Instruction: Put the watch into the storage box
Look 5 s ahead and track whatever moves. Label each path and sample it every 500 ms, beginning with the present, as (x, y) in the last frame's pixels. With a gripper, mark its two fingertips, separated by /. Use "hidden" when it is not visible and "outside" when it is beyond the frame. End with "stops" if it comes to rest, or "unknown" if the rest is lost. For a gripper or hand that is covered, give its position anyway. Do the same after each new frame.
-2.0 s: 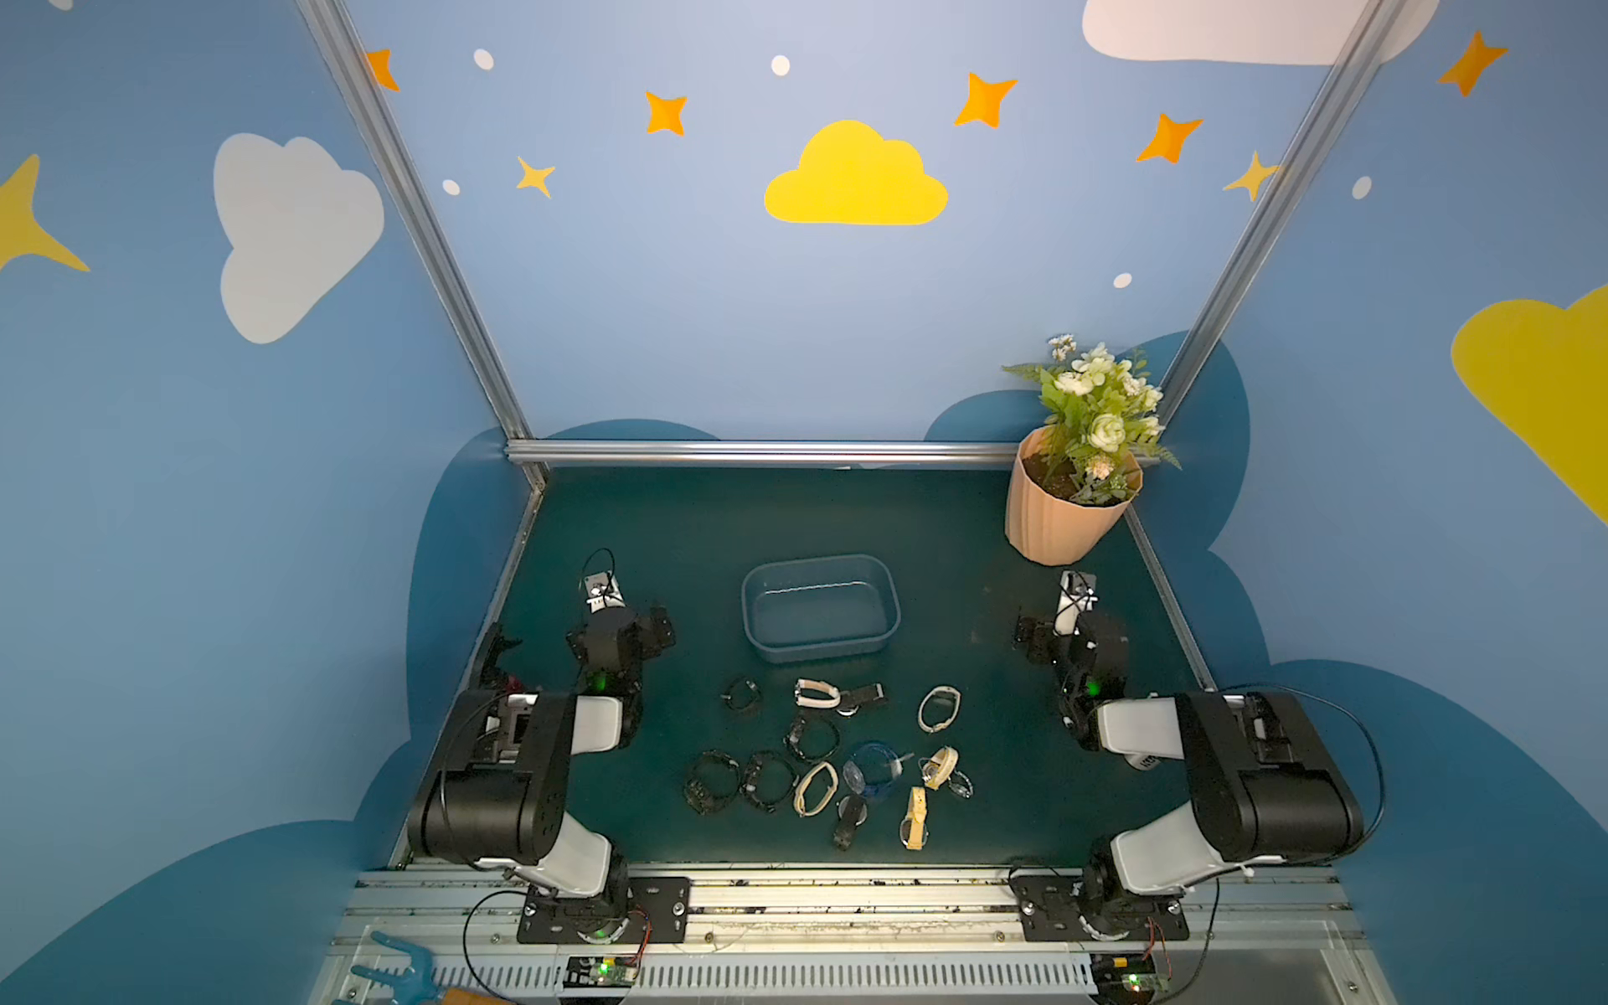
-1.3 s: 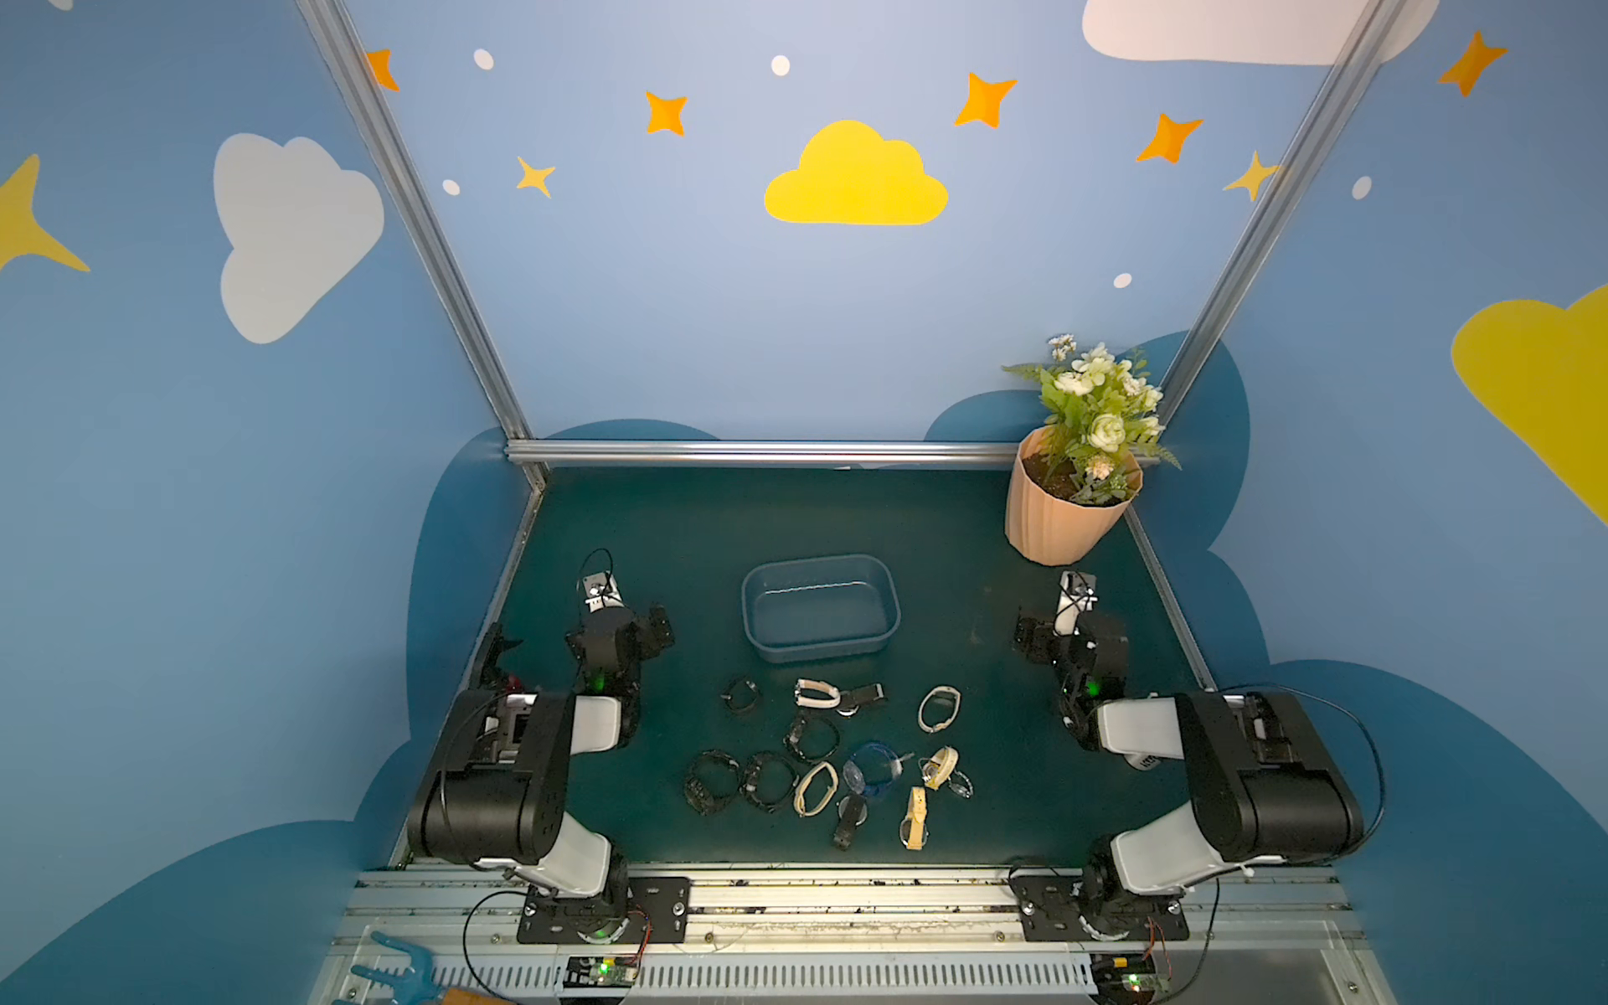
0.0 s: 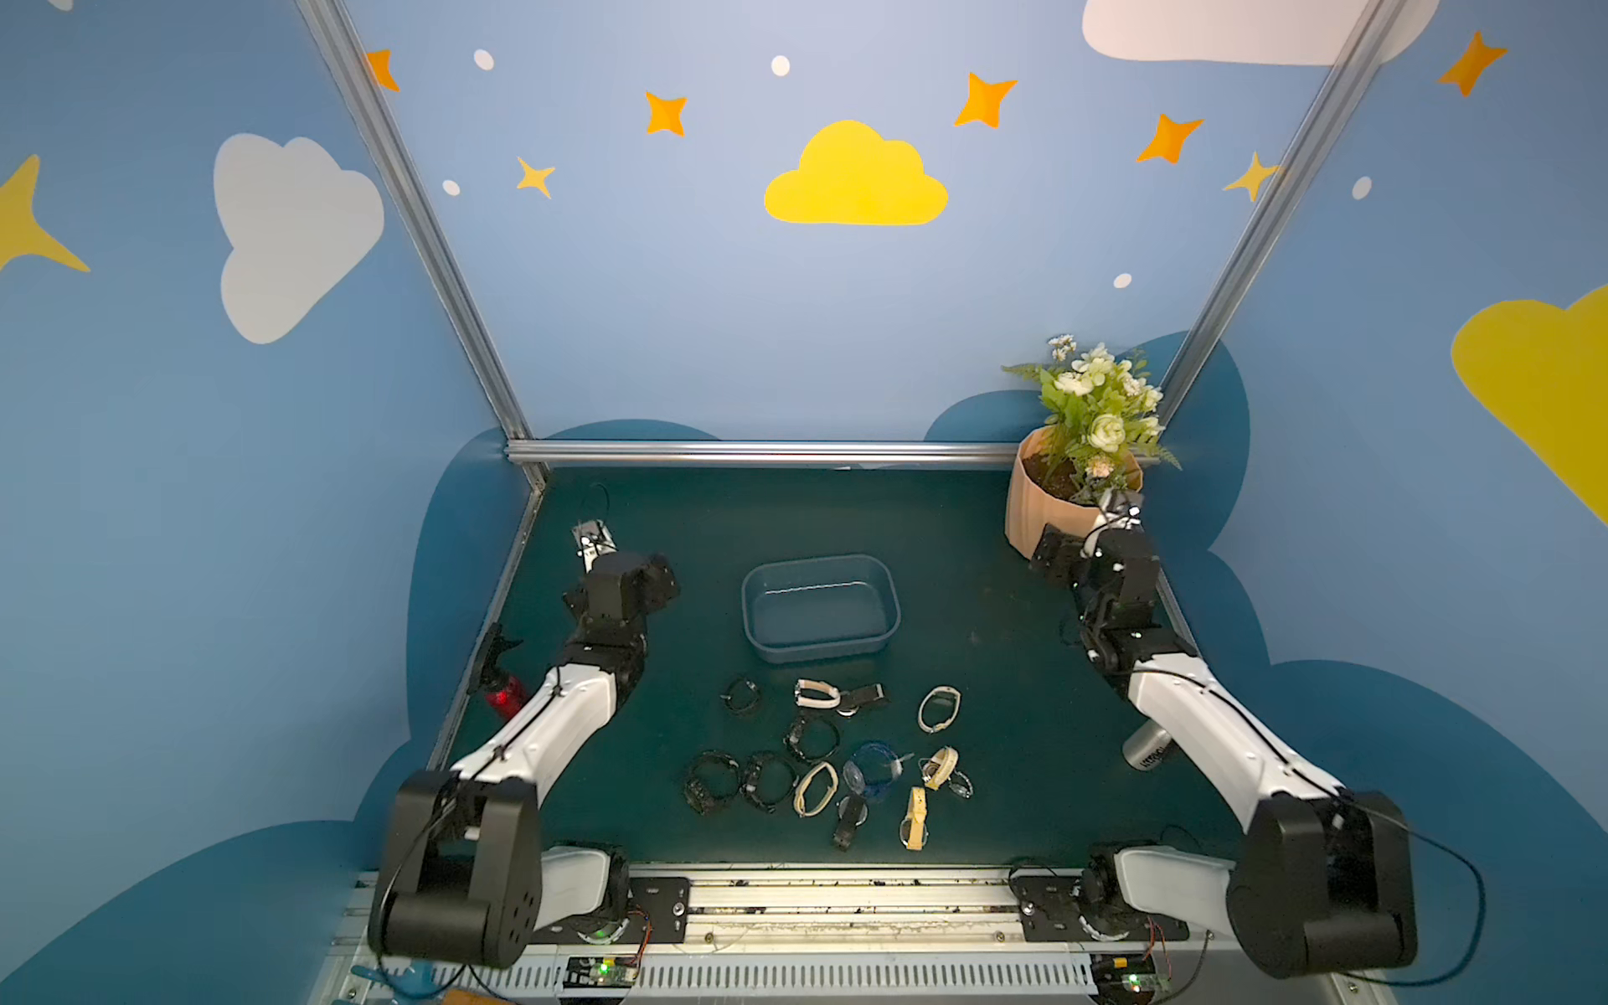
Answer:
white band watch: (940, 709) (940, 709) (940, 709) (939, 709) (933, 702) (904, 609) (854, 584) (847, 593) stops
left gripper: (661, 558)/(678, 590) (653, 555)/(673, 593) (720, 556)/(734, 591) (781, 601)/(781, 636) (811, 608)/(806, 646) (803, 608)/(796, 646) (789, 605)/(784, 646) (786, 603)/(781, 645) (777, 601)/(775, 641) (772, 594)/(769, 636) (763, 596)/(762, 639)
right gripper: (1043, 528)/(1035, 563) (1000, 595)/(992, 636) (973, 662)/(968, 705) (947, 684)/(949, 723) (935, 690)/(940, 705) (906, 596)/(908, 611) (851, 568)/(856, 583) (839, 578)/(847, 591) (837, 578)/(856, 599) (871, 567)/(878, 605) (890, 582)/(893, 625)

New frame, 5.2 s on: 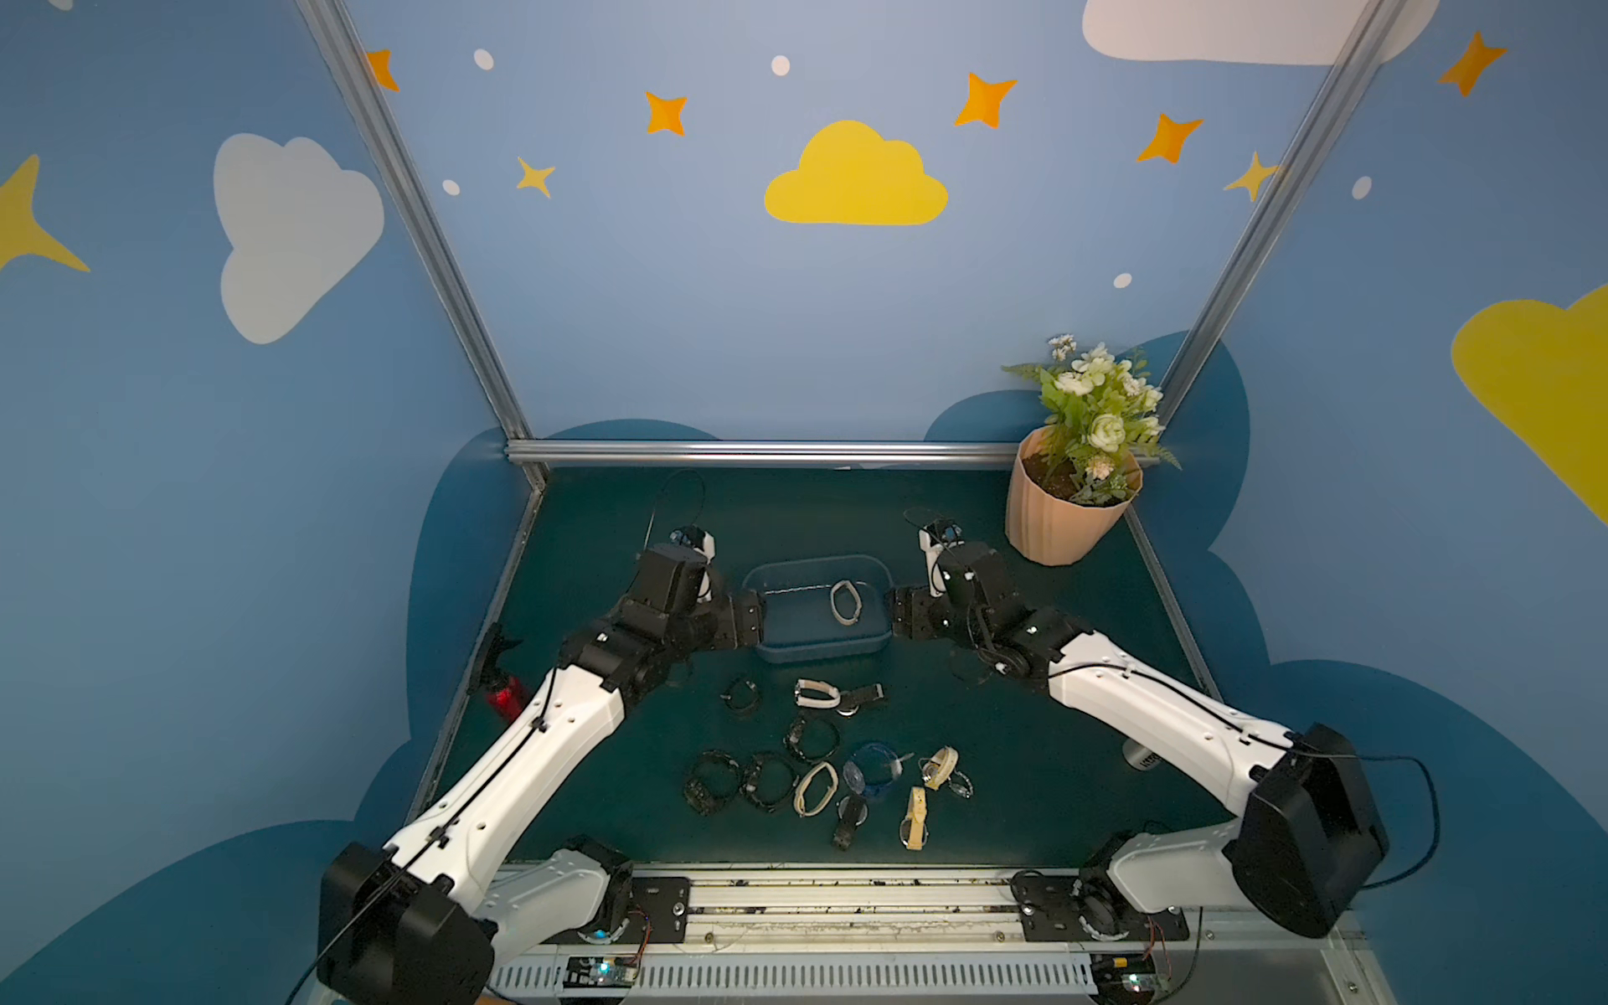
small black watch: (741, 696) (741, 696) (740, 696) (735, 694) (723, 680) (758, 619) (792, 584) (805, 594) stops
left gripper: (759, 598)/(759, 641) (726, 662)/(731, 698) (740, 685)/(734, 708) (745, 685)/(738, 700) (740, 668)/(736, 683) (775, 609)/(771, 624) (808, 576)/(802, 591) (817, 588)/(807, 601) (822, 590)/(807, 609) (819, 565)/(814, 599) (802, 588)/(802, 629)
right gripper: (897, 590)/(900, 636) (882, 587)/(884, 629) (877, 592)/(880, 636) (885, 595)/(888, 640) (878, 593)/(881, 636) (867, 600)/(872, 644) (863, 607)/(870, 652) (872, 606)/(878, 652) stops

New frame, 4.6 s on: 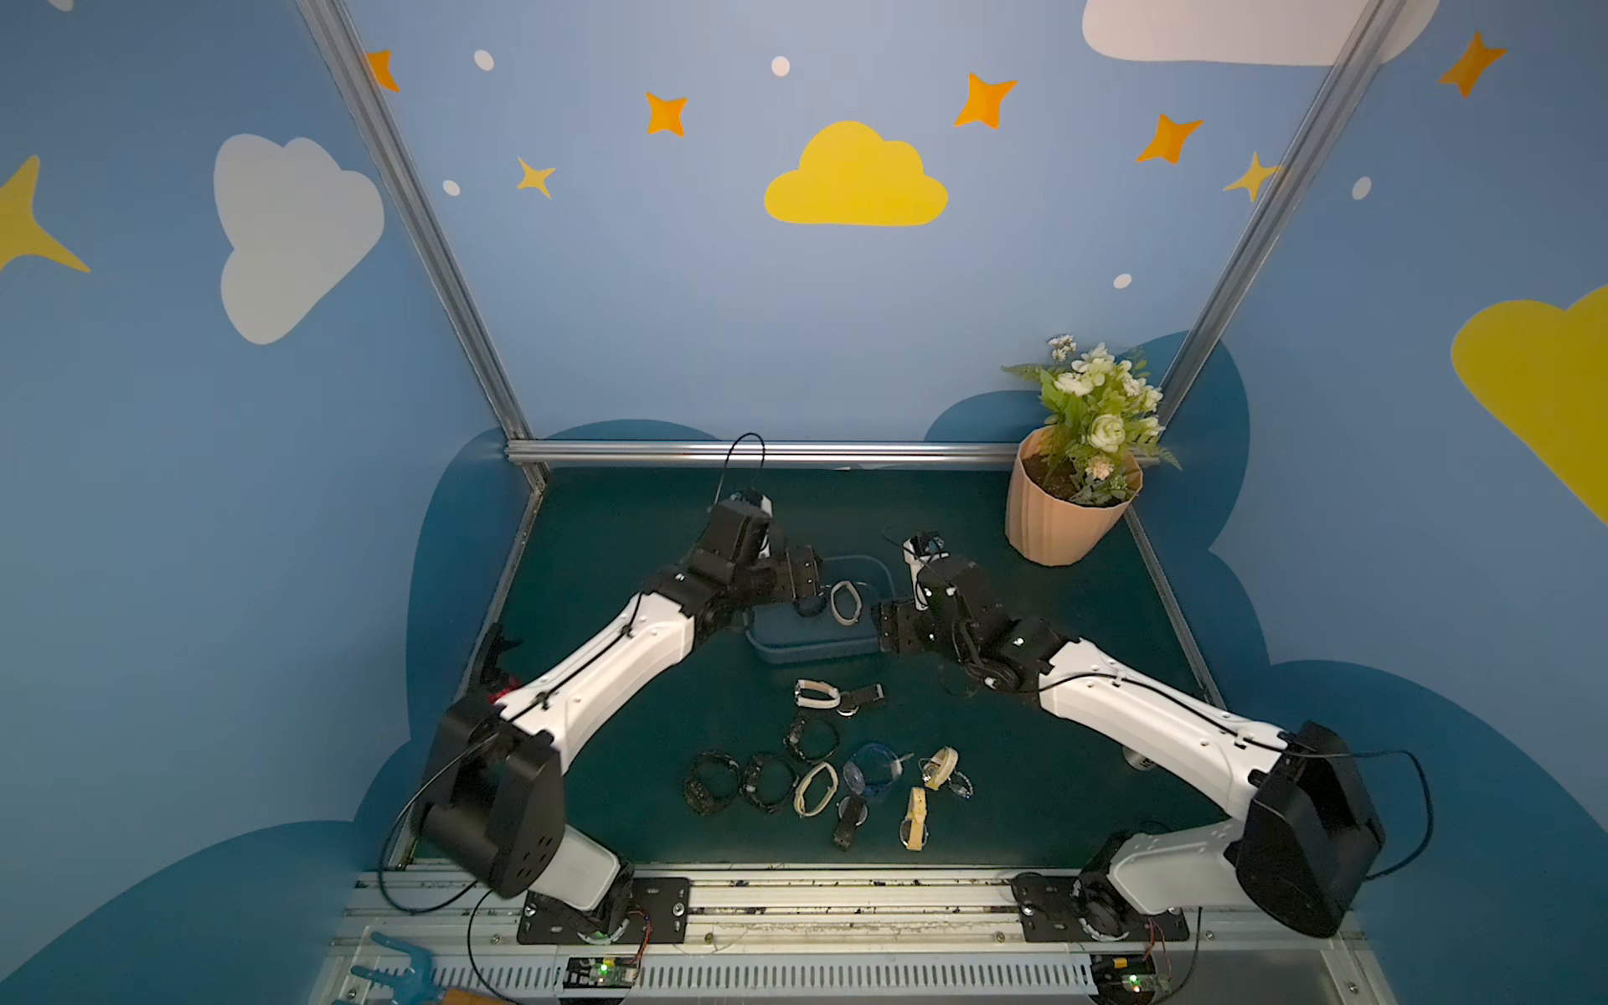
cream gold watch: (940, 766) (940, 766) (940, 766) (940, 766) (938, 768) (931, 743) (911, 663) (889, 595) (875, 583) stops
left gripper: (817, 555)/(817, 595) (796, 600)/(796, 641) (802, 615)/(798, 657) (802, 621)/(797, 663) (800, 621)/(795, 663) stops
right gripper: (879, 603)/(884, 651) (872, 595)/(874, 638) (911, 667)/(912, 712) (929, 722)/(935, 761) (930, 749)/(940, 772) (925, 734)/(932, 749) (906, 656)/(911, 671) (884, 588)/(889, 603) (870, 575)/(875, 590) (861, 572)/(868, 592) (870, 550)/(880, 587)

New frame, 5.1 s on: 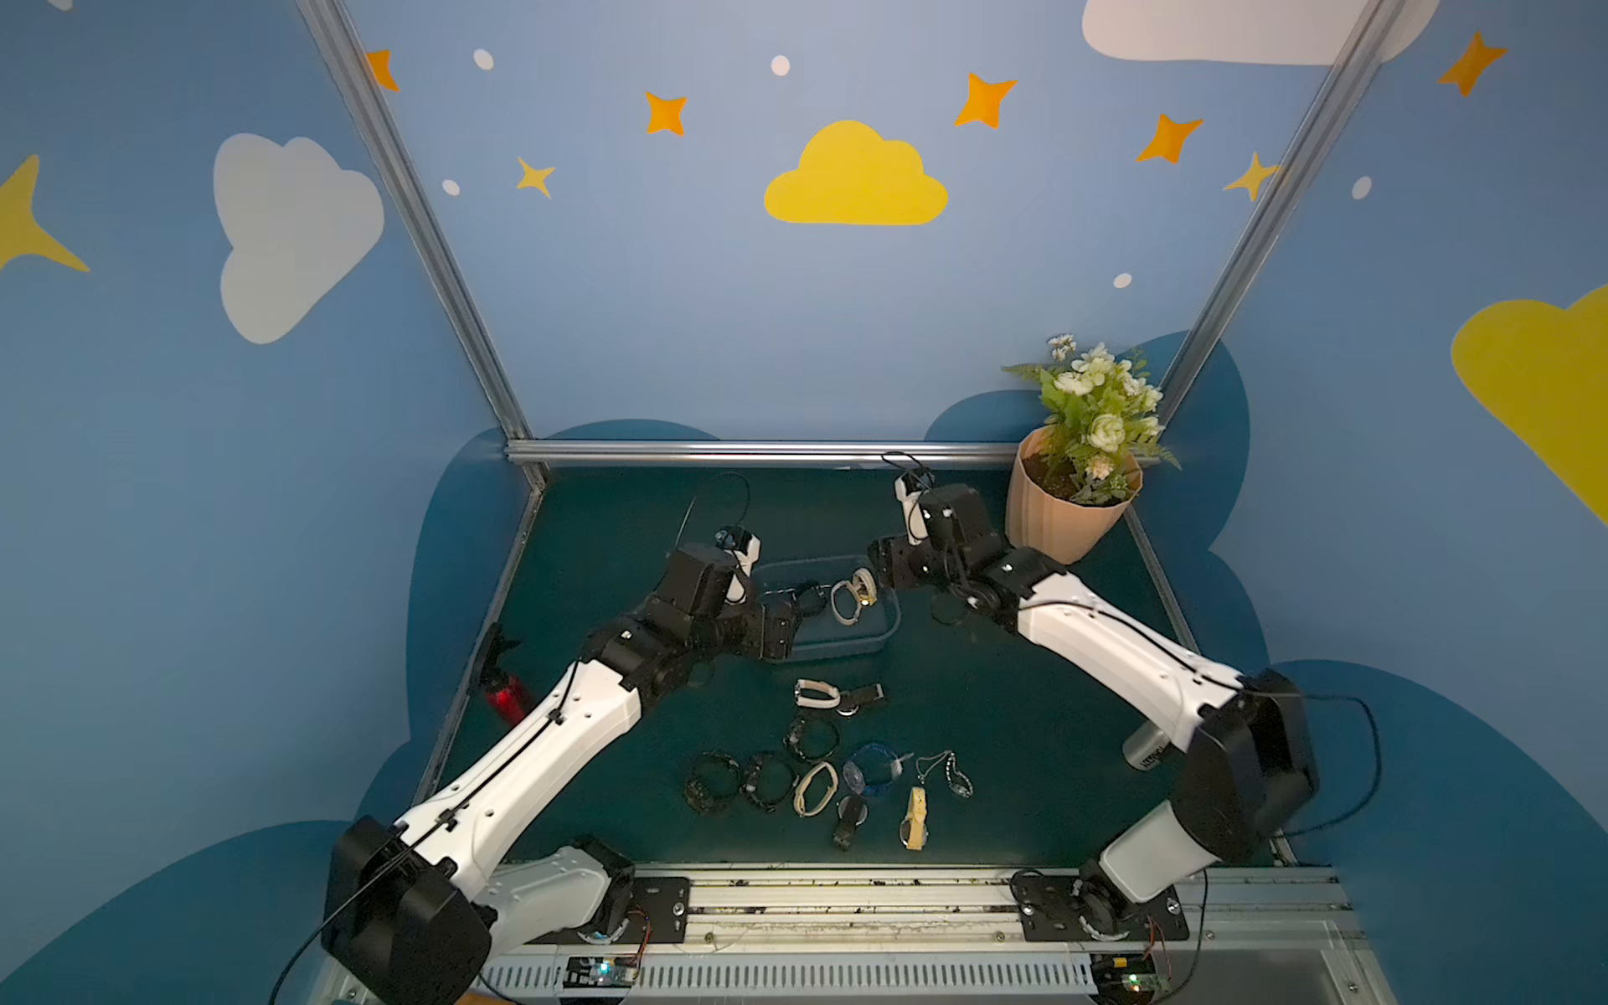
chunky black watch: (711, 781) (711, 781) (711, 781) (711, 781) (711, 781) (711, 784) (701, 761) (724, 663) (780, 587) stops
left gripper: (794, 611)/(786, 656) (791, 606)/(786, 653) (741, 673)/(741, 714) (739, 741)/(719, 774) (741, 766)/(706, 791) (729, 774)/(711, 786) (724, 754)/(708, 766) (759, 651)/(749, 666) (807, 580)/(796, 594) stops
right gripper: (872, 545)/(882, 585) (889, 621)/(900, 663) (869, 606)/(877, 648) (869, 603)/(877, 648) (872, 603)/(879, 648) (874, 603)/(879, 648) (874, 603)/(879, 648) (877, 603)/(882, 648) (893, 604)/(898, 649) stops

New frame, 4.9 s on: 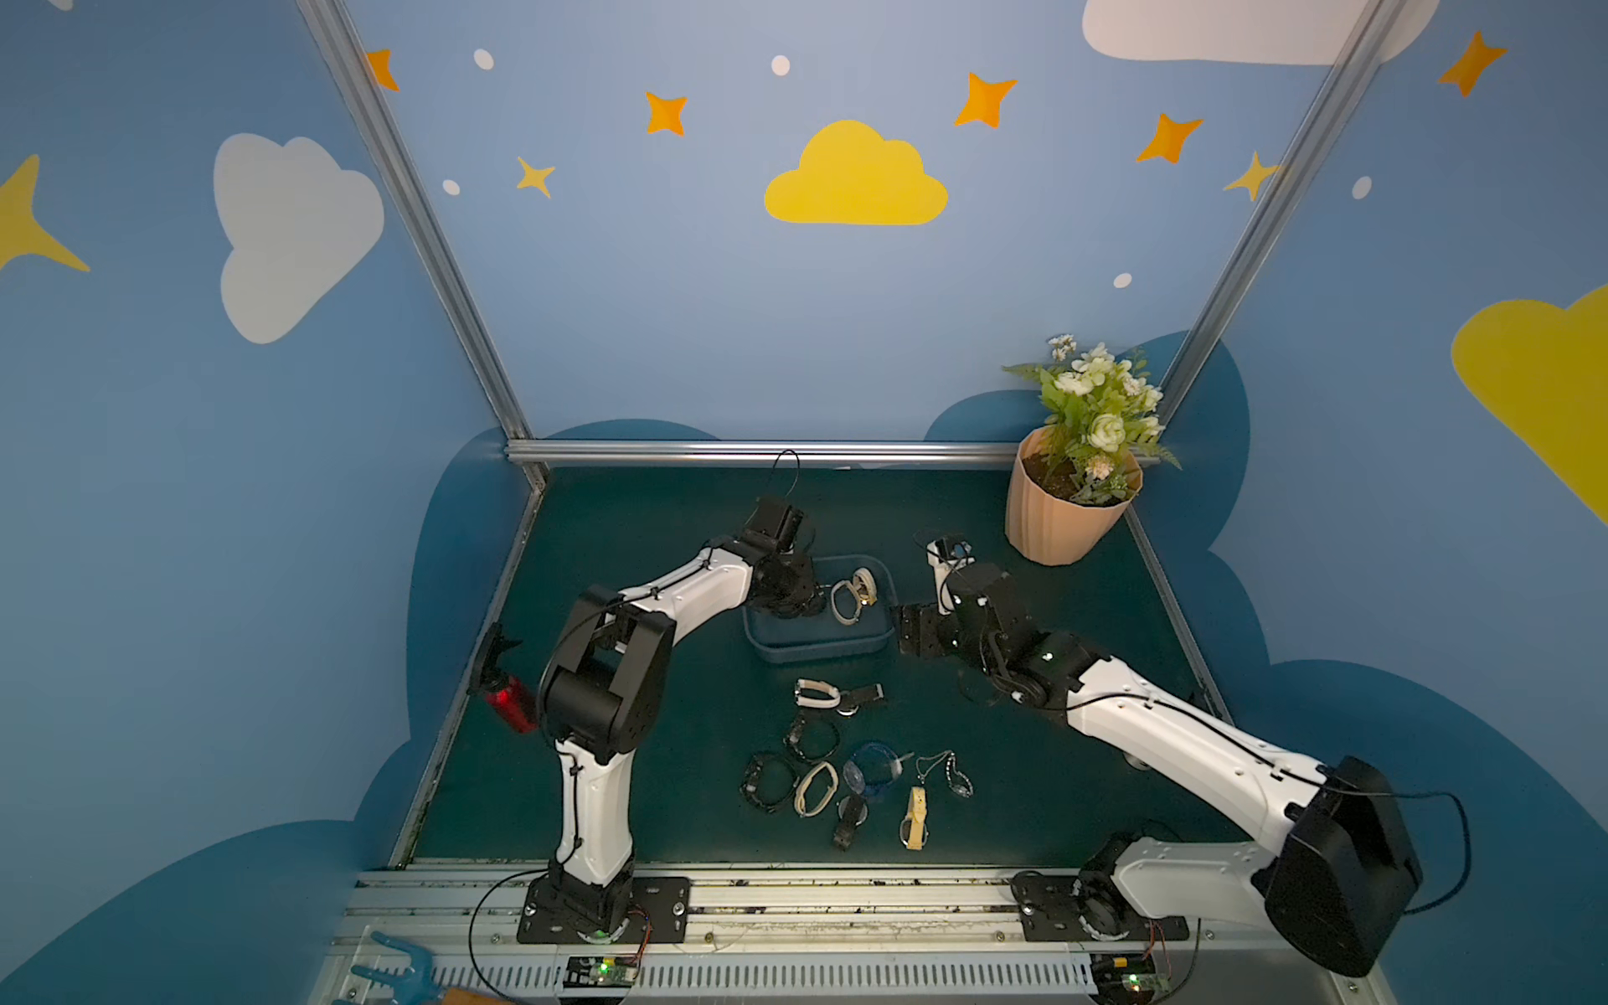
dark flat-strap watch: (857, 698) (857, 698) (857, 698) (857, 698) (857, 698) (857, 699) (859, 700) (892, 681) (898, 632) (867, 620) (845, 618)
left gripper: (817, 593)/(794, 613) (834, 525)/(834, 563) (789, 621)/(784, 663) (791, 606)/(784, 651) stops
right gripper: (900, 608)/(904, 653) (900, 608)/(904, 653) (895, 621)/(900, 666) (874, 659)/(879, 699) (872, 674)/(877, 708) (874, 680)/(881, 705) (874, 687)/(881, 700) (899, 664)/(902, 679) (905, 617)/(907, 632) (873, 599)/(875, 614) (850, 597)/(855, 614)

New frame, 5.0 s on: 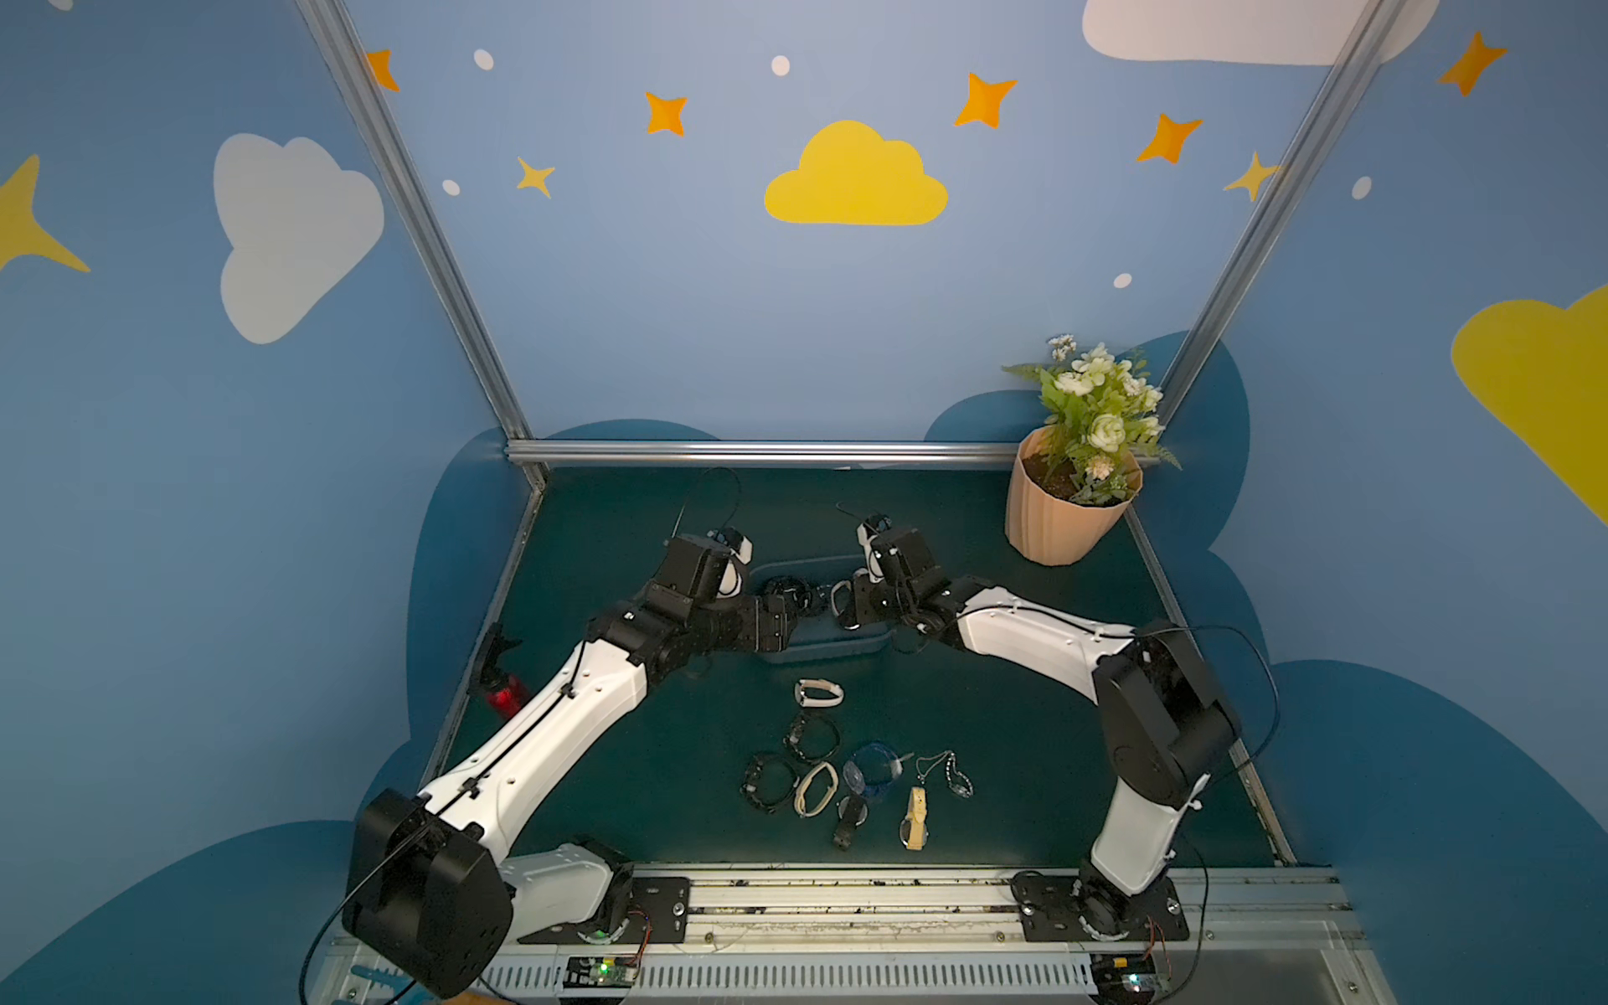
left gripper: (786, 606)/(781, 651) (784, 603)/(779, 648) (782, 603)/(779, 646) (784, 606)/(782, 649) (794, 659)/(786, 704) (804, 714)/(787, 755) (806, 758)/(777, 790) (785, 779)/(764, 797) (766, 774)/(748, 787) (761, 769)/(744, 781) (764, 761)/(746, 774)
right gripper: (849, 598)/(854, 613) (859, 589)/(864, 622) (872, 586)/(877, 625) (892, 601)/(895, 643) (895, 602)/(898, 646) stops

